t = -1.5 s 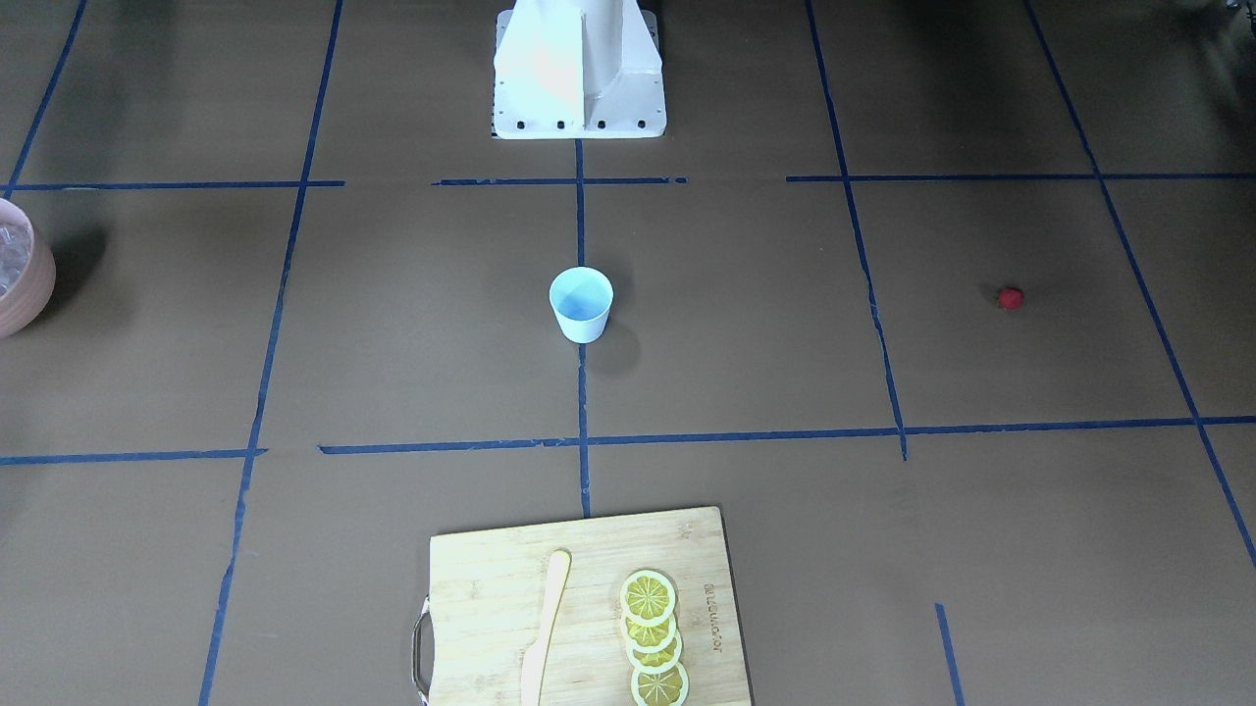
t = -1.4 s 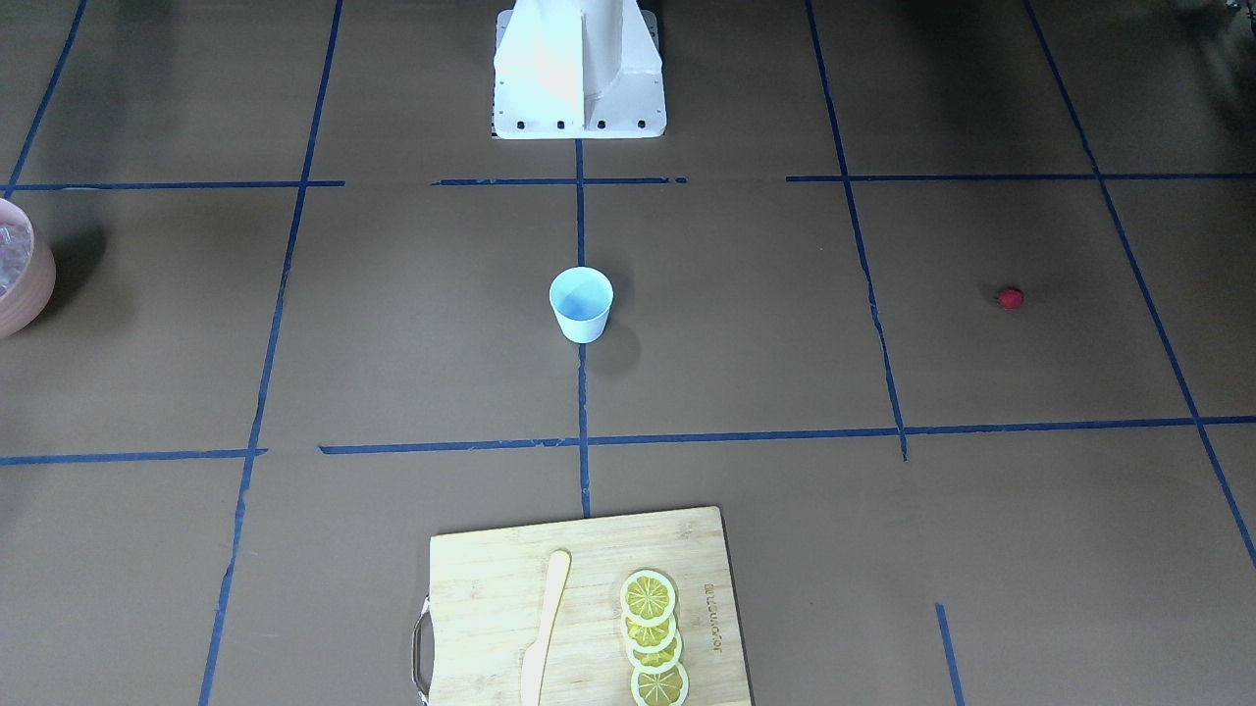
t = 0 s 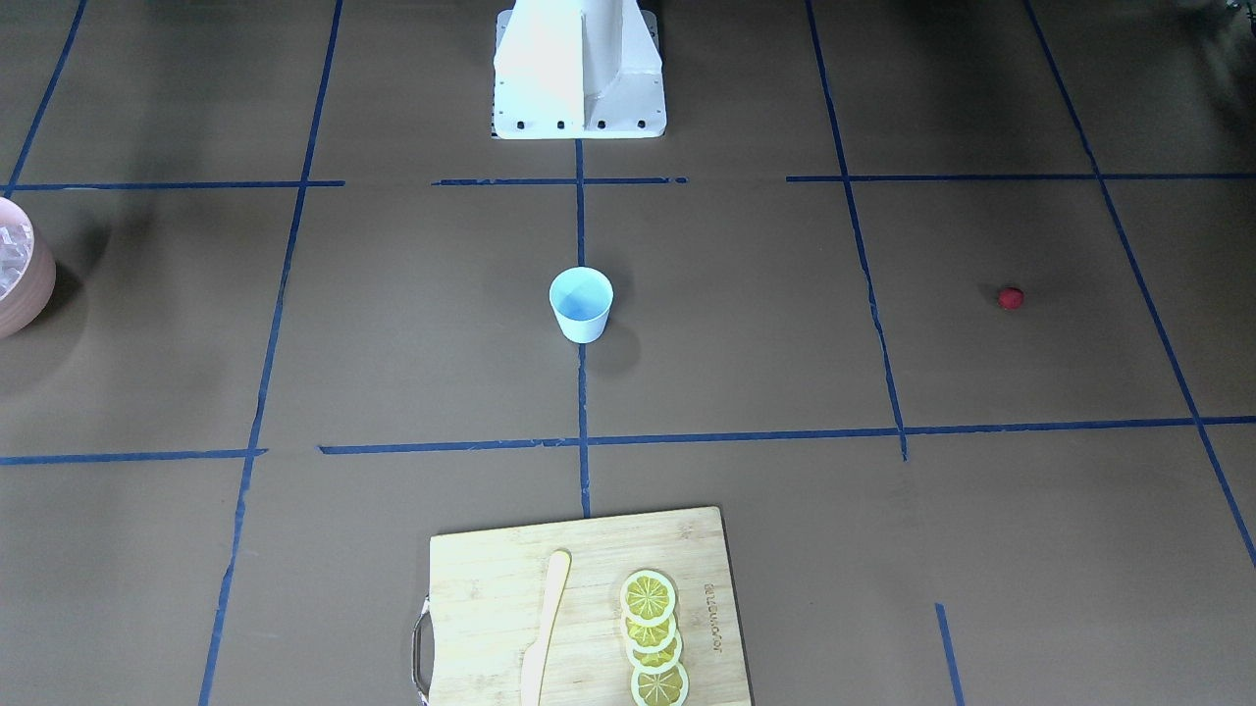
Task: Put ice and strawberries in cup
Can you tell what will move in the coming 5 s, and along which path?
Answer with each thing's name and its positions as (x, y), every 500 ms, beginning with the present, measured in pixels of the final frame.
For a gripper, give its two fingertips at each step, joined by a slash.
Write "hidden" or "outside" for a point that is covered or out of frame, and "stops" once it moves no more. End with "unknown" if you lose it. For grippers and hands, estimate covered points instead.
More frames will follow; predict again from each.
clear ice cube: hidden hidden hidden (519, 259) (549, 270) (578, 280) hidden hidden hidden hidden hidden
robot's right gripper: outside (145, 265)/(122, 274) (435, 252)/(415, 256) (545, 252)/(526, 255) (591, 271)/(573, 273) (596, 278)/(578, 280) (599, 278)/(577, 280) (619, 271)/(560, 277) (627, 267)/(553, 274) (590, 265)/(512, 269) (381, 214)/(290, 221)

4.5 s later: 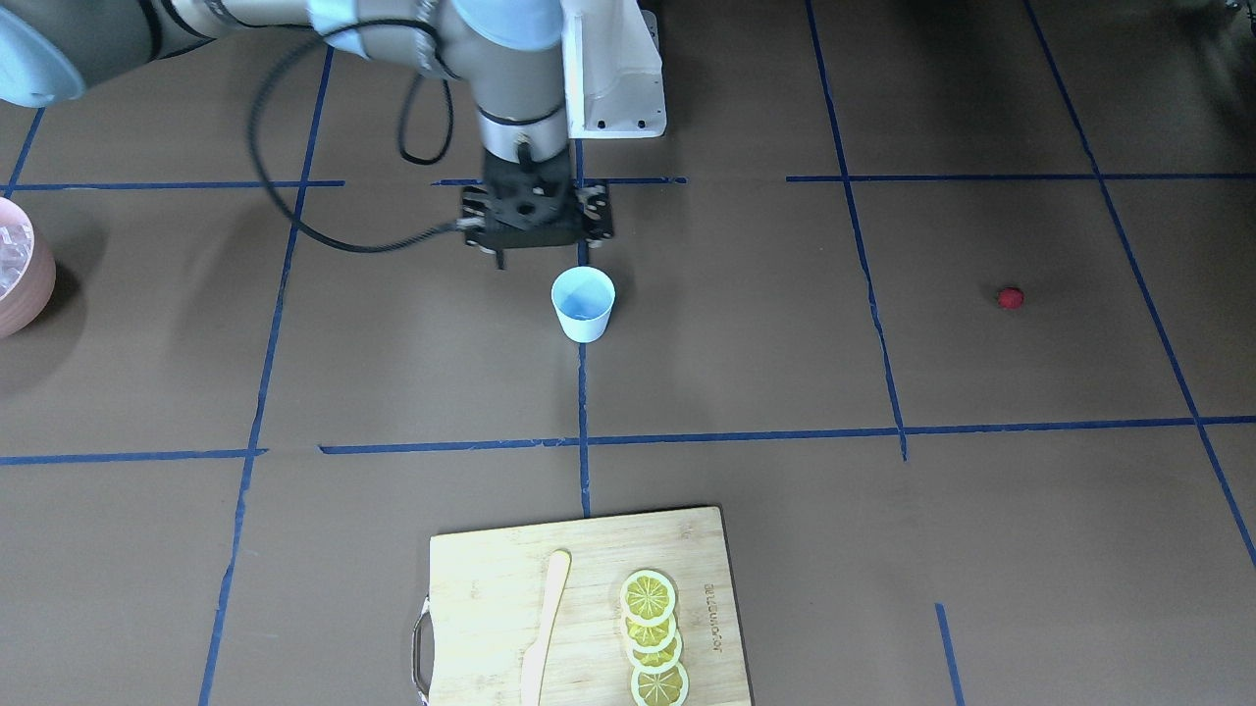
robot's right gripper: (577, 262)/(498, 266) (363, 210)/(271, 218) (156, 191)/(52, 206) (21, 207)/outside outside outside outside outside outside stops

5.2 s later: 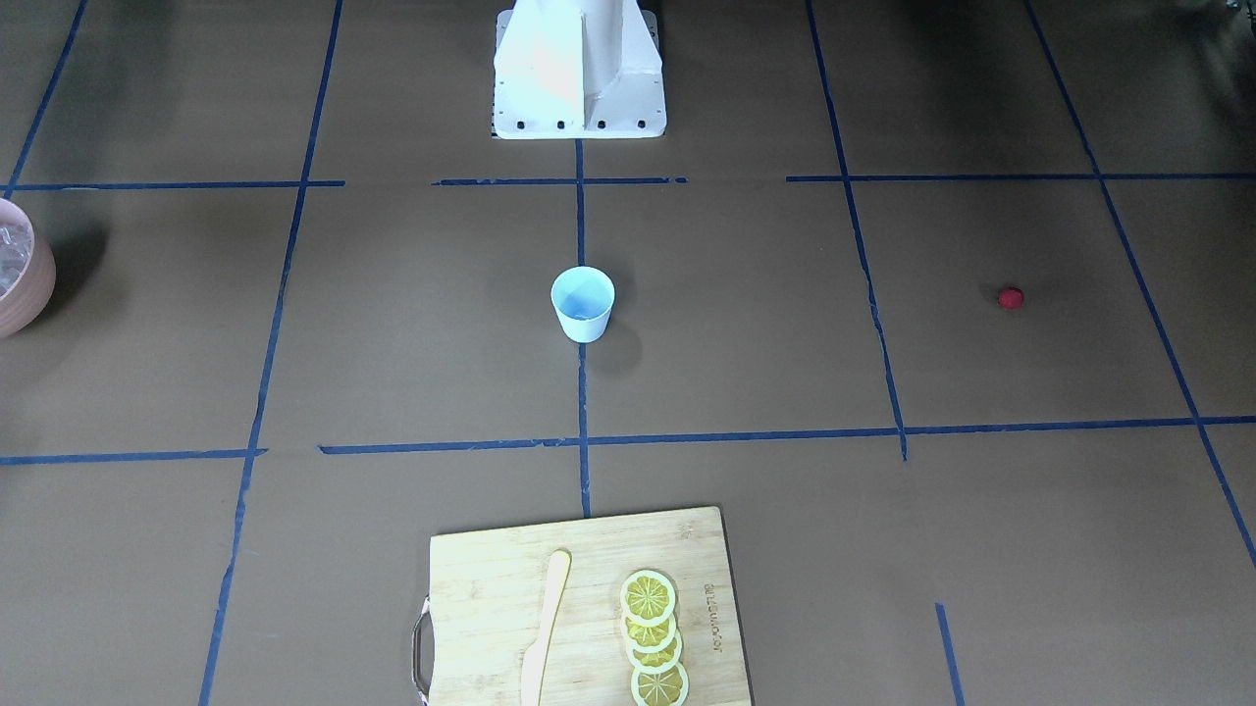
robot's right gripper: outside outside outside outside outside outside outside outside outside (74, 276)/(51, 283) (363, 259)/(343, 264)

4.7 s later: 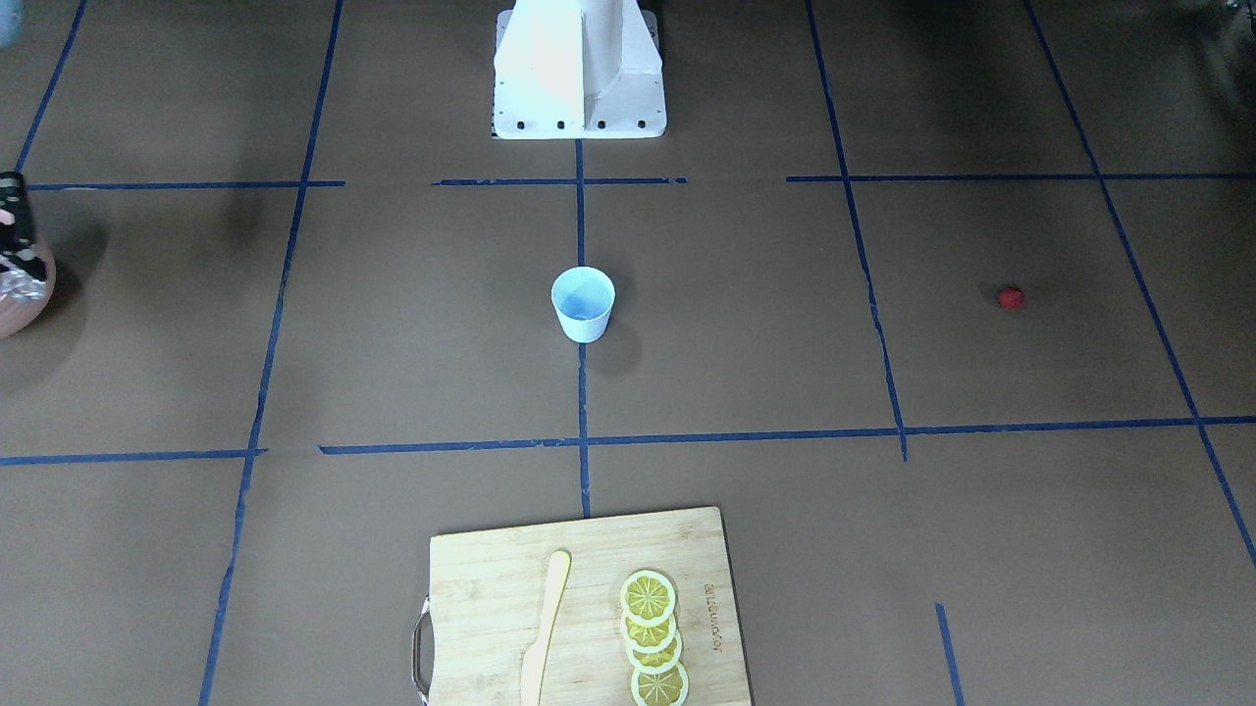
clear ice cube: hidden hidden (534, 276) (585, 294) hidden hidden hidden hidden hidden hidden hidden
robot's right gripper: (181, 273)/(159, 280) (451, 256)/(431, 260) (565, 276)/(547, 279) (599, 285)/(582, 288) (602, 283)/(583, 285) (609, 280)/(577, 284) (616, 276)/(570, 282) (628, 267)/(555, 277) (596, 249)/(516, 257) (368, 228)/(274, 244) (116, 216)/(11, 240)

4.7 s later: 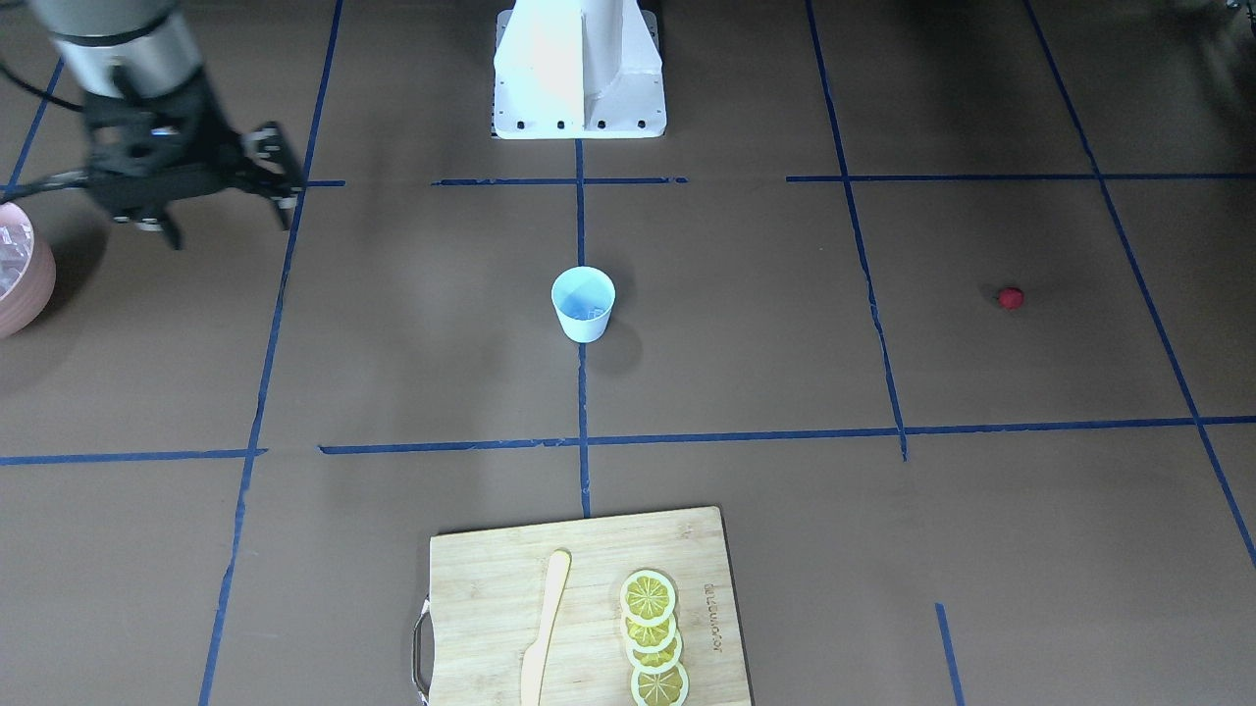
robot's right gripper: (277, 227)/(176, 244) (53, 207)/outside outside outside outside (4, 235)/outside (5, 232)/outside (3, 232)/outside (0, 234)/outside stops

